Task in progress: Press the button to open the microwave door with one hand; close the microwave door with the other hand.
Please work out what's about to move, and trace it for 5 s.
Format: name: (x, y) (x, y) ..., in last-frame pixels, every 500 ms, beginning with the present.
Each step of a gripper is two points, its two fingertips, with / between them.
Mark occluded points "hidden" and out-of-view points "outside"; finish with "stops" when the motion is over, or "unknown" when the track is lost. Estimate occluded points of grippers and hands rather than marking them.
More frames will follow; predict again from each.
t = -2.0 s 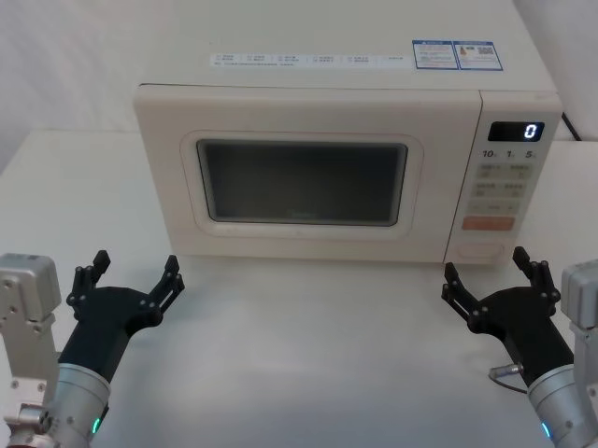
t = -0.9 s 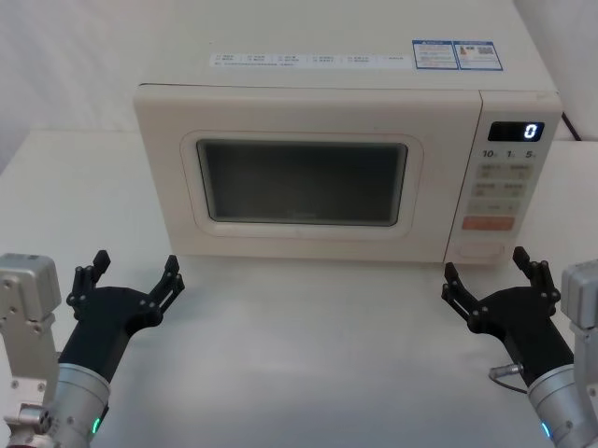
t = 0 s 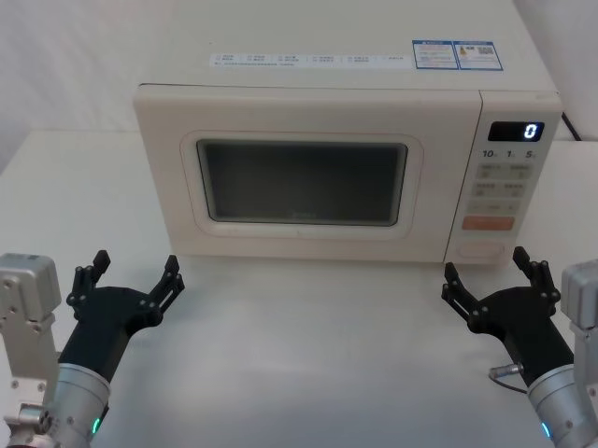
robot's right gripper: (453, 258)/(518, 245) (453, 258)/(517, 245) (466, 254)/(504, 247) (482, 254)/(491, 253) (486, 255)/(488, 254) (475, 263)/(477, 263) (465, 268)/(467, 268) (471, 261)/(473, 261) (477, 253)/(479, 252) (481, 245)/(483, 245) (479, 242)/(481, 242)

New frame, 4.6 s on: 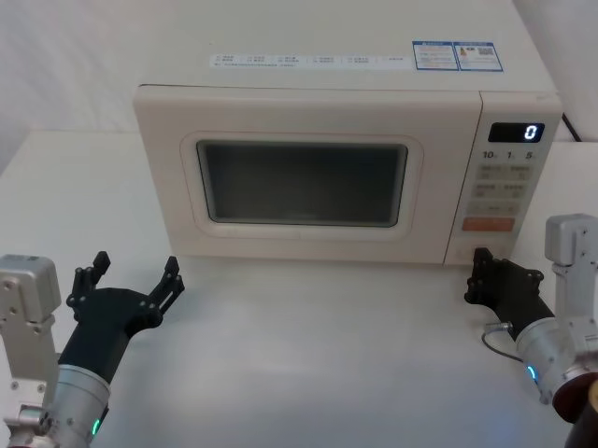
cream microwave door with window: (307, 174) (307, 174) (307, 174) (308, 189) (288, 228) (218, 268) (187, 276) stops
robot's right gripper: (481, 245)/(483, 245) (478, 241)/(480, 241) (477, 235)/(479, 235) (476, 231)/(478, 231) (481, 230)/(483, 230) (496, 246)/(497, 246) (509, 253)/(511, 253) (545, 243)/(555, 242) (534, 252)/(571, 243) (506, 273)/(564, 251) (507, 272)/(565, 250)

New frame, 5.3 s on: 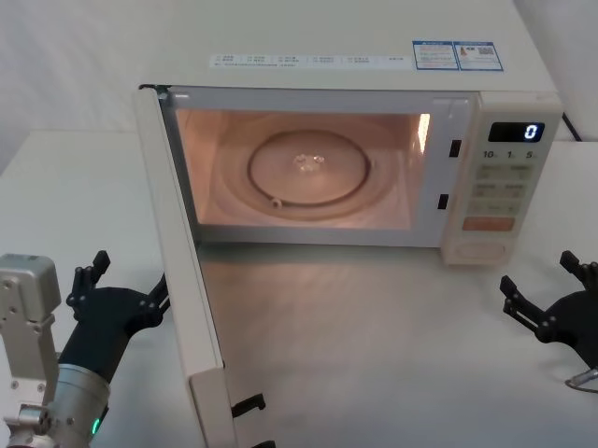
robot's left gripper: (105, 254)/(170, 258) (105, 254)/(170, 258) (105, 254)/(170, 258) (105, 254)/(170, 258) (105, 254)/(170, 258) (105, 254)/(170, 258) (113, 254)/(163, 256) (128, 256)/(146, 257) (135, 259)/(137, 259) stops

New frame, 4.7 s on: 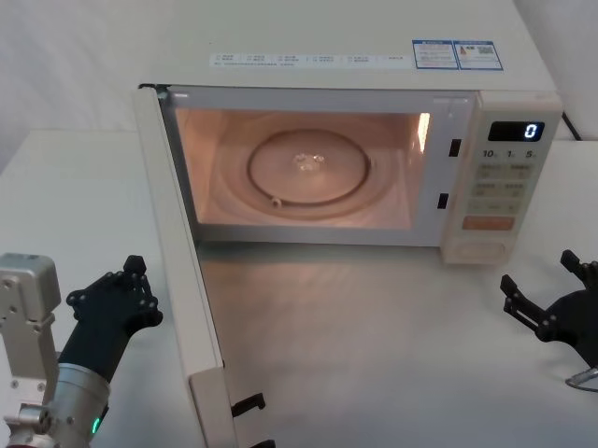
cream microwave door with window: (187, 276) (187, 276) (187, 276) (187, 276) (187, 276) (251, 271) (282, 243) (299, 223) (306, 205) (309, 188) (308, 177)
robot's left gripper: (135, 259)/(137, 259) (136, 260)/(138, 260) (143, 243)/(145, 243) (132, 226)/(134, 226) (141, 199)/(143, 200) (200, 186)/(202, 187) (266, 177)/(268, 178) (272, 177)/(274, 178) (284, 152)/(286, 153) (306, 138)/(308, 139) (301, 126)/(303, 126)

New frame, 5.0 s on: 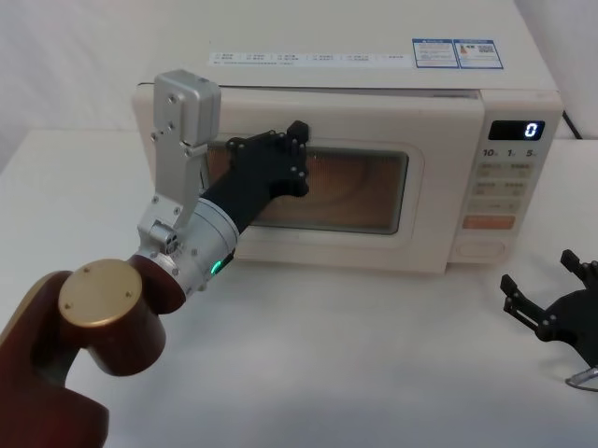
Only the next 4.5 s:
robot's left gripper: (301, 126)/(303, 126) (303, 123)/(305, 123) (300, 124)/(302, 125) (296, 124)/(298, 124) (292, 140)/(294, 141) (254, 192)/(270, 197) (208, 222)/(251, 231) (186, 241)/(242, 251) stops

